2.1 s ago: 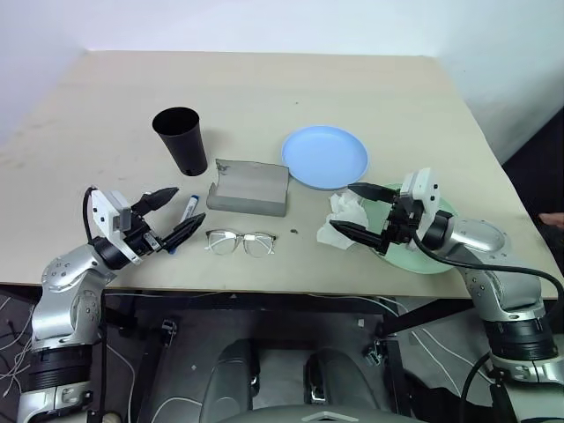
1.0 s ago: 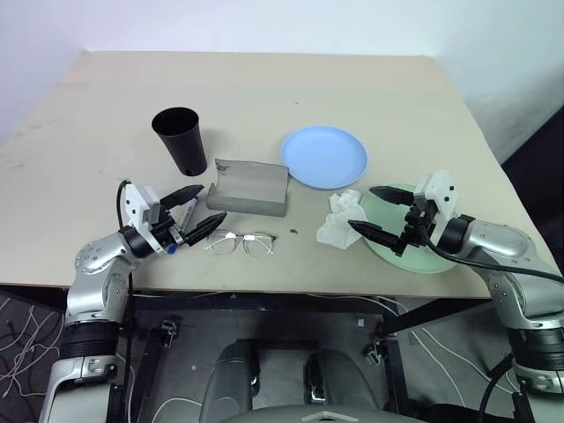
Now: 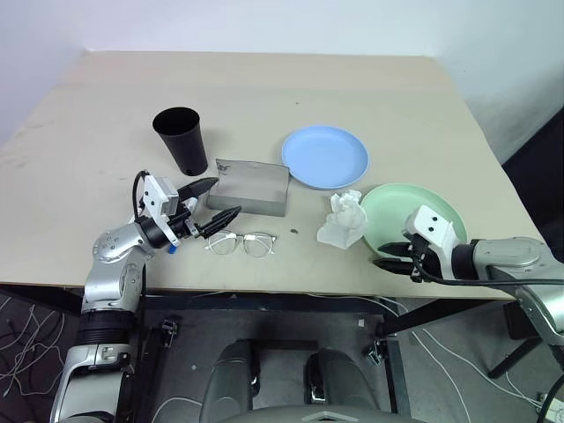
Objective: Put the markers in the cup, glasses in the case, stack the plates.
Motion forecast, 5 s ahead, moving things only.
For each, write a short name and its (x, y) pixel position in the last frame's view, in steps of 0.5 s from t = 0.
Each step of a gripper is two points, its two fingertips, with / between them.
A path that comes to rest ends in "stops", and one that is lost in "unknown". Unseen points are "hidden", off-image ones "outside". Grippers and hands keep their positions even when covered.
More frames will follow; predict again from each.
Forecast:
green plate: (412, 227) (399, 214) (373, 175) (333, 132) (326, 146) (323, 152) stops
crumpled white tissue: (342, 221) (337, 220) (340, 222) (340, 223) (340, 223) (340, 223) (340, 223) (340, 222) (340, 217) (338, 200) (331, 148)
left gripper: (219, 179)/(241, 207) (220, 181)/(242, 208) (216, 182)/(239, 210) (210, 184)/(234, 211) (206, 191)/(231, 217) (205, 192)/(230, 219) (207, 187)/(232, 215) (208, 185)/(233, 212) stops
right gripper: (377, 249)/(372, 262) (385, 241)/(384, 248) (365, 202)/(363, 208) (328, 160)/(326, 167) (317, 170)/(315, 179) (322, 164)/(315, 190) (336, 178)/(325, 211) (335, 198)/(324, 227) (334, 200)/(325, 219) (334, 189)/(328, 197) (329, 139)/(327, 143)

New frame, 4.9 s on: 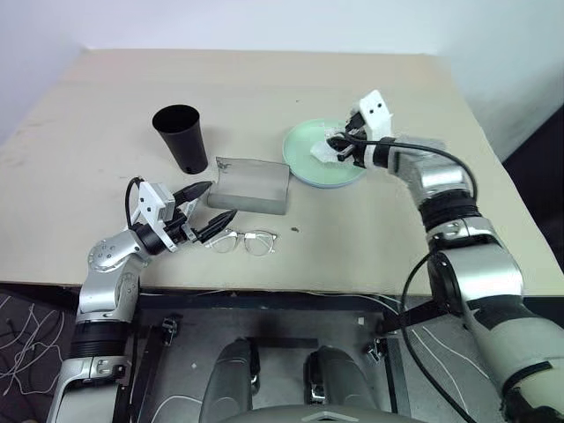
green plate: (325, 152) (322, 151) (321, 151) (316, 150) (316, 150) (316, 150) (315, 150) (312, 149) stops
crumpled white tissue: (330, 146) (331, 156) (323, 162) (319, 160) (319, 160) (319, 160) (318, 159) (315, 159) (312, 159) hidden (312, 159)
eyeglasses: (241, 242) (238, 241) (237, 241) (235, 241) (234, 243) (232, 244) (231, 233) (230, 201) (229, 168) (230, 187) (235, 183)
gray glasses case: (249, 189) (247, 186) (246, 186) (242, 186) (241, 186) (239, 187) (238, 187) (236, 188) stops
black-capped marker: (135, 218) (131, 217) (131, 217) (128, 217) (126, 218) (125, 219) (124, 220) stops
blue-capped marker: (183, 225) (180, 223) (179, 223) (177, 224) (176, 225) (174, 226) (173, 227) (171, 228) stops
left gripper: (212, 182)/(237, 210) (207, 185)/(232, 212) (187, 191)/(213, 217) (154, 211)/(179, 238) (159, 215)/(183, 244) (165, 219)/(188, 250) (167, 221)/(189, 252) (164, 221)/(188, 251) (162, 221)/(187, 250) (159, 224)/(184, 252) (157, 223)/(182, 252)
right gripper: (329, 137)/(327, 142) (330, 138)/(322, 145) (317, 128)/(296, 148) (266, 178)/(260, 206) (250, 202)/(246, 225) (234, 227)/(232, 244) (229, 227)/(228, 236) (228, 196)/(226, 204) (227, 165)/(224, 171) (228, 183)/(227, 189) (232, 186)/(232, 193)

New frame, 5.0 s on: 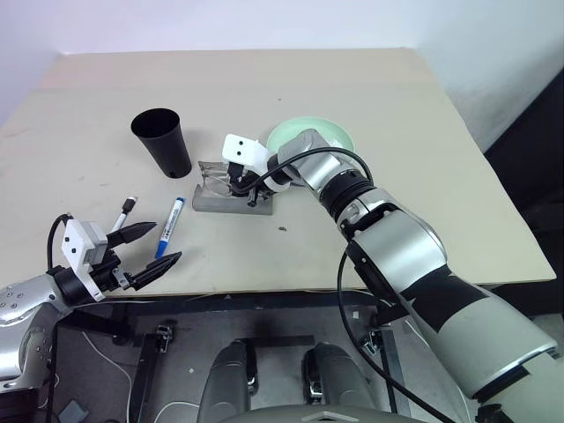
eyeglasses: (235, 183) (235, 185) (235, 189) (236, 184) (241, 187) (241, 190) (239, 191) (232, 200) (235, 205) stops
left gripper: (157, 223)/(182, 252) (159, 221)/(184, 250) (159, 224)/(185, 253) (159, 224)/(185, 252) (160, 223)/(185, 251) (165, 221)/(189, 250) (165, 221)/(189, 251) (164, 225)/(188, 255) (163, 224)/(188, 253) (164, 222)/(188, 252) (168, 216)/(192, 246)
right gripper: (232, 186)/(232, 193) (232, 188)/(232, 195) (233, 189)/(233, 198) (235, 186)/(234, 208) (235, 182)/(230, 211) (239, 182)/(226, 207) (231, 189)/(216, 211) (226, 204)/(218, 226) (233, 206)/(230, 230) (231, 185)/(223, 211) (250, 157)/(237, 175)

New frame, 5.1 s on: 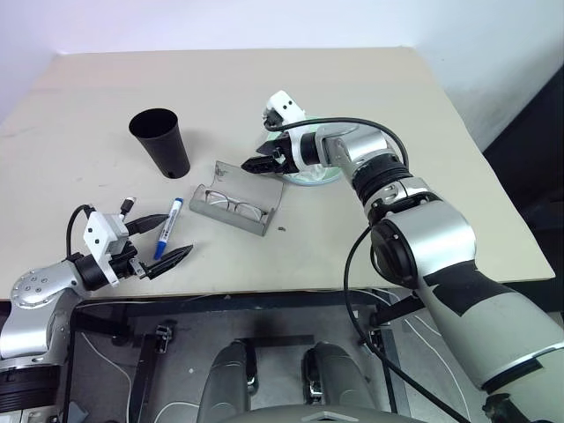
eyeglasses: (235, 205) (234, 207) (232, 211) (230, 214) (234, 220) (243, 223) (243, 230) stops
gray glasses case: (239, 198) (238, 199) (236, 200) (235, 201) (237, 210) (243, 214) (241, 220) (242, 220) (242, 220) (242, 224) (241, 231)
left gripper: (169, 215)/(193, 245) (171, 214)/(195, 244) (173, 214)/(196, 244) (174, 215)/(197, 245) (177, 214)/(200, 244) (182, 212)/(204, 243) (182, 212)/(204, 243) (181, 212)/(203, 243) (180, 213)/(203, 243) (177, 211)/(200, 241) (164, 204)/(190, 231)
right gripper: (256, 151)/(241, 167) (263, 166)/(259, 171) (267, 172)/(264, 176) (271, 179)/(269, 182) (274, 188)/(271, 192) (278, 190)/(276, 195) (275, 191)/(271, 200) (270, 182)/(265, 201) (270, 179)/(269, 183) (264, 199)/(262, 203) (254, 219)/(252, 224)

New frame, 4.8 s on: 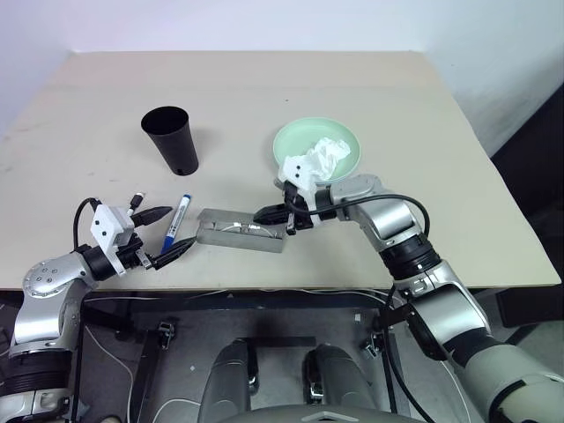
black-capped marker: (126, 218) (126, 218) (126, 218) (126, 218) (126, 218) (124, 218) (101, 196) (83, 101) (114, 62) (147, 60) (163, 83)
left gripper: (173, 208)/(196, 237) (151, 198)/(180, 222) (121, 200)/(155, 213) (105, 208)/(143, 214) (113, 211)/(136, 215) (124, 213)/(131, 216) (100, 192)/(107, 194) (80, 100)/(89, 101) (110, 59)/(119, 61) (142, 58)/(152, 59) (158, 81)/(167, 83)
right gripper: (255, 215)/(253, 220) (253, 225)/(251, 230) (247, 214)/(246, 218) (249, 209)/(248, 214) (255, 207)/(254, 211) (260, 204)/(259, 209) (260, 190)/(259, 195) (269, 160)/(262, 172) (278, 154)/(262, 179) (285, 152)/(264, 181) (289, 152)/(268, 181)

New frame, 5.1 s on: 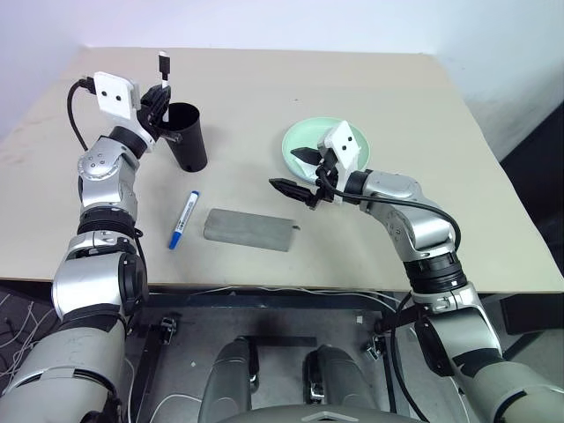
blue-capped marker: (184, 219) (184, 219) (184, 219) (182, 220) (185, 218) (185, 217) (187, 217) (182, 216) (164, 205) (152, 159) (157, 103)
left gripper: (161, 85)/(170, 87) (165, 95)/(174, 98) (158, 97)/(186, 106) (148, 101)/(185, 117) (154, 162)/(189, 174) (161, 203)/(194, 210) (172, 209)/(199, 216) (178, 213)/(188, 214) (163, 200)/(171, 202) (151, 157)/(159, 159) (154, 103)/(164, 108)
right gripper: (290, 152)/(269, 181) (290, 152)/(270, 182) (290, 152)/(269, 181) (291, 152)/(270, 182) (297, 155)/(277, 184) (298, 154)/(279, 184) (296, 160)/(280, 191) (294, 168)/(280, 199) stops

